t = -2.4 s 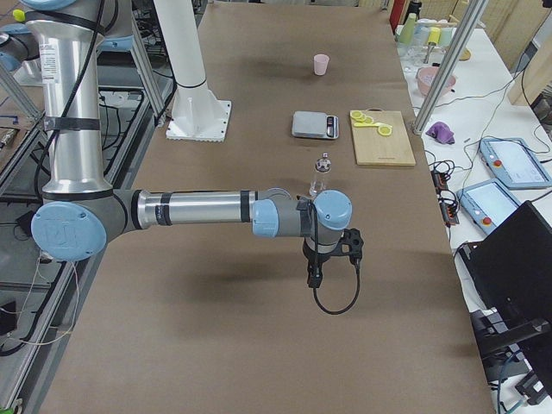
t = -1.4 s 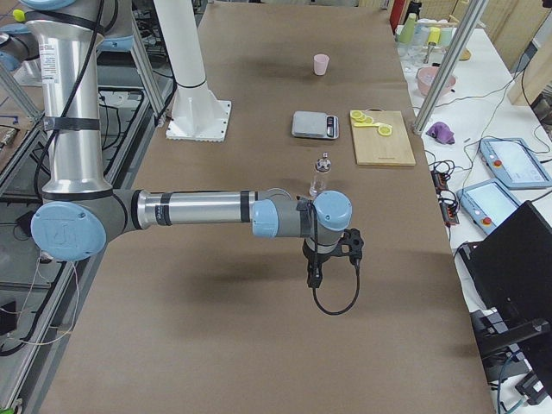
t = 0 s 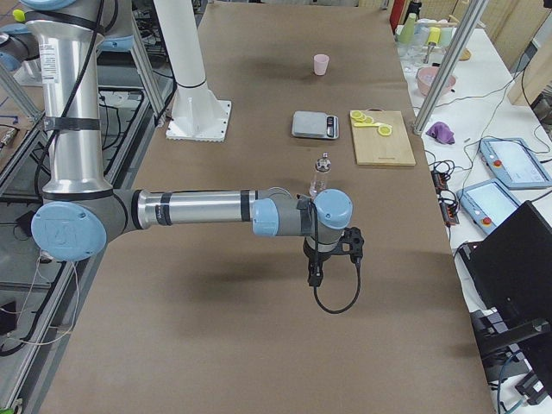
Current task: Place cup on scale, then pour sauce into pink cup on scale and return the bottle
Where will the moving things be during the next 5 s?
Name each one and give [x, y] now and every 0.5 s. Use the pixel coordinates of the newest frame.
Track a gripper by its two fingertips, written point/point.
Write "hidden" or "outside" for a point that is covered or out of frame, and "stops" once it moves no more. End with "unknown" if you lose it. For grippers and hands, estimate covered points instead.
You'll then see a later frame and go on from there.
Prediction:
robot's left gripper: outside/[313, 3] outside/[317, 2] outside/[318, 2] outside/[318, 0] outside [321, 2]/[326, 8] [320, 27]/[326, 34] [317, 44]/[322, 52] [317, 50]/[321, 58] [317, 54]/[320, 60] [318, 57]/[320, 62]
robot's right gripper: [311, 252]/[312, 281] [313, 251]/[314, 279] [319, 246]/[321, 275] [323, 240]/[327, 268] stops

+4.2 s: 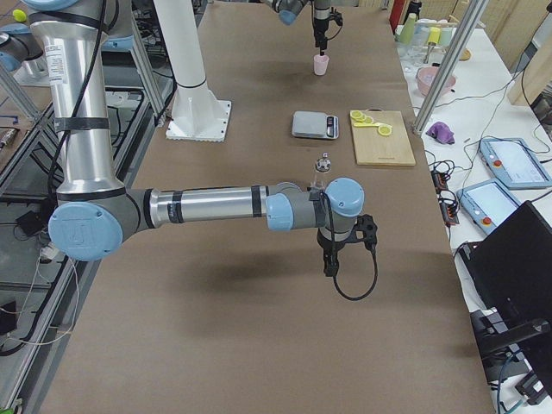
pink plastic cup: [321, 65] [321, 65] [321, 64] [324, 59] [328, 55] [325, 67] [323, 81] [319, 91] [316, 101] [312, 110] [313, 112]
robot's left gripper: [316, 52]/[320, 59] [317, 56]/[320, 61] [318, 59]/[319, 61] [319, 56]/[319, 56] [326, 49]/[326, 49] [326, 57]/[326, 57] [318, 79]/[318, 80] [314, 96]/[315, 96] [309, 103]/[309, 103] [308, 105]/[308, 105] [308, 107]/[308, 108]

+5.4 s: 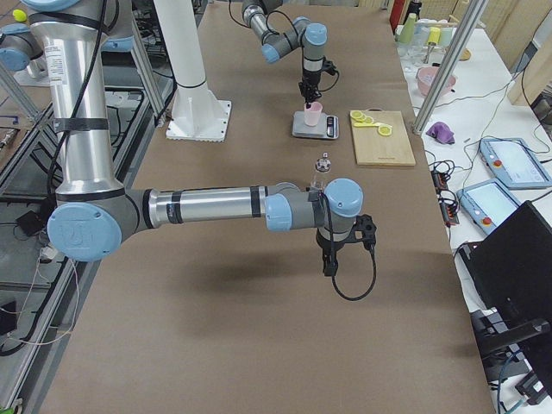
robot's left gripper: [306, 107]/[311, 111] [304, 99]/[315, 108] [313, 76]/[323, 83] [333, 46]/[342, 52] [335, 37]/[342, 45] [335, 34]/[341, 43] stops
robot's right gripper: [323, 242]/[327, 271] [323, 241]/[326, 269] [325, 235]/[328, 263] [331, 220]/[336, 248] [330, 179]/[335, 204] [328, 158]/[335, 180] [305, 149]/[309, 170] [294, 162]/[298, 183] [294, 162]/[301, 181] [300, 164]/[308, 182] [304, 167]/[313, 185]

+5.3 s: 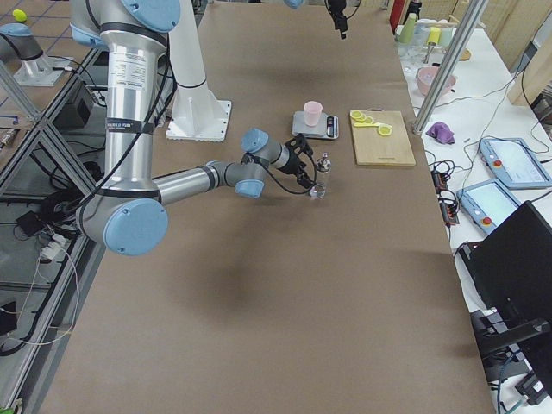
robot's right gripper: [306, 168]/[314, 185] [310, 175]/[319, 192] [312, 174]/[322, 191] [311, 171]/[321, 187] [312, 173]/[321, 187] [313, 174]/[321, 185] stops

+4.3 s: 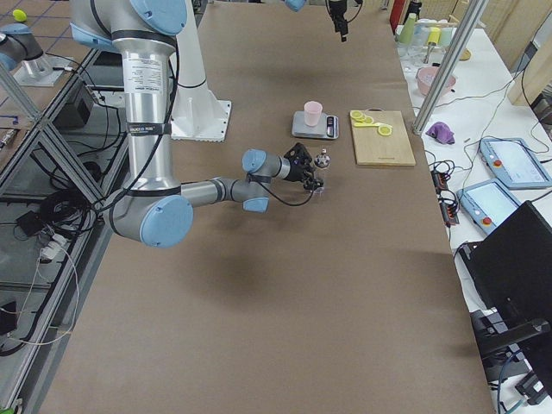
clear glass sauce bottle with metal spout: [320, 173] [320, 172] [320, 172] [325, 167] [331, 161] [332, 147] [330, 128] [328, 110] [329, 115] [328, 120] [326, 121]
robot's right gripper: [314, 172]/[322, 185] [316, 171]/[324, 184] [318, 171]/[325, 184] [321, 171]/[328, 182] [330, 165]/[337, 176] [334, 152]/[340, 161] [331, 141]/[337, 148] [326, 118]/[333, 123] [329, 125]/[337, 125] [327, 134]/[334, 130] [324, 135]/[332, 128]

